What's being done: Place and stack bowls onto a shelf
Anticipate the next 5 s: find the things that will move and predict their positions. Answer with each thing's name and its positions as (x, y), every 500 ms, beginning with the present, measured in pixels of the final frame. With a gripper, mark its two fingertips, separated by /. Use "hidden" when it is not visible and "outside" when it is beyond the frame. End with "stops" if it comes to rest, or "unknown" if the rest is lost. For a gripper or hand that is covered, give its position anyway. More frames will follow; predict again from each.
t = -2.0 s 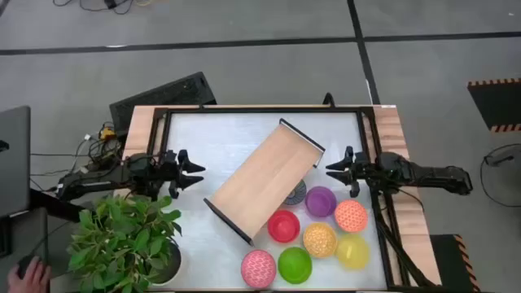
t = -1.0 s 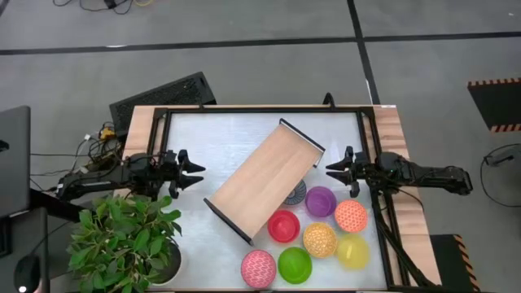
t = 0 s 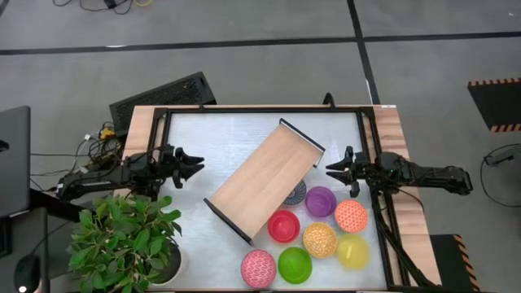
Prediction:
purple bowl: (321, 202) (321, 202) (321, 202) (321, 202) (321, 202) (321, 202) (321, 202) (321, 202) (323, 202) (326, 189) (308, 165)
orange patterned bowl: (351, 216) (351, 216) (351, 216) (351, 216) (351, 216) (351, 216) (351, 216) (351, 216) (358, 220) stops
robot's left gripper: (204, 160)/(204, 167) (187, 144)/(180, 147) (152, 116)/(144, 122) (159, 110)/(153, 117) (171, 109)/(165, 120) (183, 132)/(184, 142) (183, 134)/(185, 145) stops
robot's right gripper: (326, 173)/(325, 167) (326, 173)/(325, 167) (326, 171)/(326, 166) (328, 171)/(326, 169) (376, 122)/(373, 118) (341, 157)/(347, 148) (333, 194)/(339, 185) (326, 193)/(333, 185) (330, 192)/(331, 192) (335, 181)/(335, 181) (305, 146)/(305, 146)

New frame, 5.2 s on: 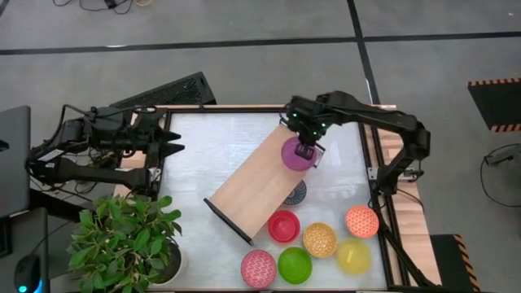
blue striped bowl: (291, 191) (291, 191) (291, 191) (291, 191) (291, 191) (291, 191) (291, 191) (290, 190) (290, 191) (293, 191) (309, 190)
robot's right gripper: (301, 143)/(301, 143) (299, 137)/(299, 137) (297, 141)/(297, 140) (301, 138)/(304, 131) (317, 203)/(315, 193) (306, 210)/(302, 201) (304, 205)/(301, 196) (306, 205)/(302, 196) (301, 205)/(297, 197) (304, 202)/(303, 199) (313, 205)/(312, 204)

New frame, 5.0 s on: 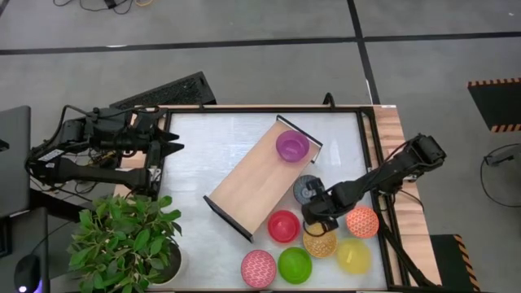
blue striped bowl: (309, 190) (320, 198) (284, 180) (260, 187) (260, 183) (260, 178) stops
robot's left gripper: (180, 138)/(184, 146) (180, 138)/(184, 147) (180, 140)/(183, 150) (178, 142)/(182, 152) (178, 143)/(182, 153) stops
robot's right gripper: (313, 205)/(312, 204) (326, 217)/(325, 216) (293, 199)/(292, 198) (272, 201)/(271, 200) (270, 199)/(269, 198) (274, 191)/(273, 190) (273, 192)/(269, 189) (275, 193)/(270, 183) (298, 215)/(301, 204) (291, 224)/(298, 215) (293, 220)/(296, 215)

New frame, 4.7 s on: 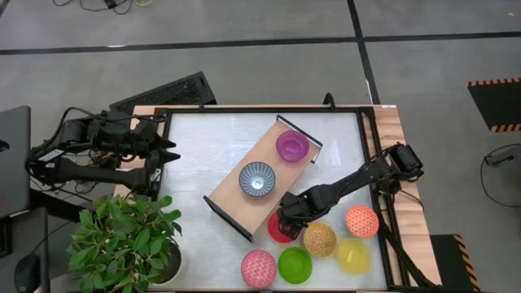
red bowl: (283, 226) (287, 231) (292, 201) (297, 170) (302, 140) (299, 141) (297, 142) stops
robot's right gripper: (292, 223)/(298, 214) (294, 218)/(294, 218) (295, 215)/(295, 215) (312, 203)/(312, 202) (314, 133)/(314, 133) (307, 132)/(307, 132) (305, 130)/(306, 130) (303, 132)/(305, 130) (306, 141)/(308, 139) (321, 201)/(326, 195) (325, 229)/(331, 219)

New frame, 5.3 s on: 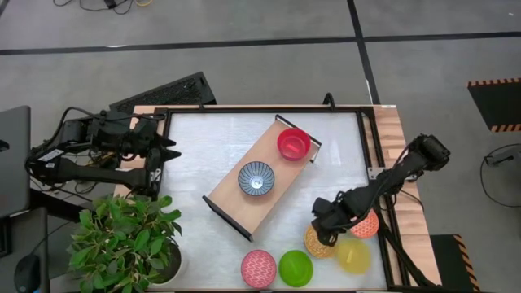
yellow patterned bowl: (322, 240) (322, 239) (320, 236) (318, 221) (309, 197) (285, 177) (270, 170) (263, 170) (260, 173) (260, 174) (258, 177)
robot's right gripper: (327, 228)/(332, 218) (324, 231)/(327, 224) (324, 225)/(324, 224) (324, 212)/(325, 212) (318, 185)/(319, 184) (288, 166)/(289, 166) (268, 158)/(268, 157) (265, 159)/(266, 158) (264, 161)/(264, 160) (263, 162)/(263, 161) (262, 165)/(262, 165)

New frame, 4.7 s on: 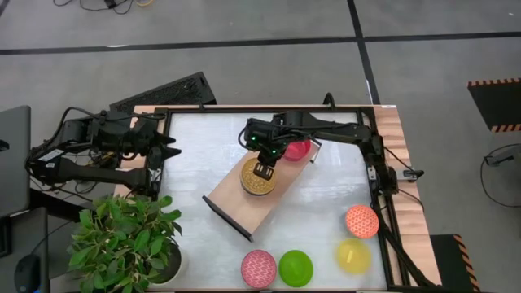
robot's right gripper: (262, 165)/(262, 164) (264, 167)/(265, 163) (256, 160)/(258, 154) (236, 165)/(236, 164) (237, 168)/(237, 167) (237, 169)/(237, 168) (243, 166)/(243, 165) (292, 185)/(293, 184) (339, 215)/(348, 210) (344, 230)/(354, 227) (347, 227)/(347, 226)

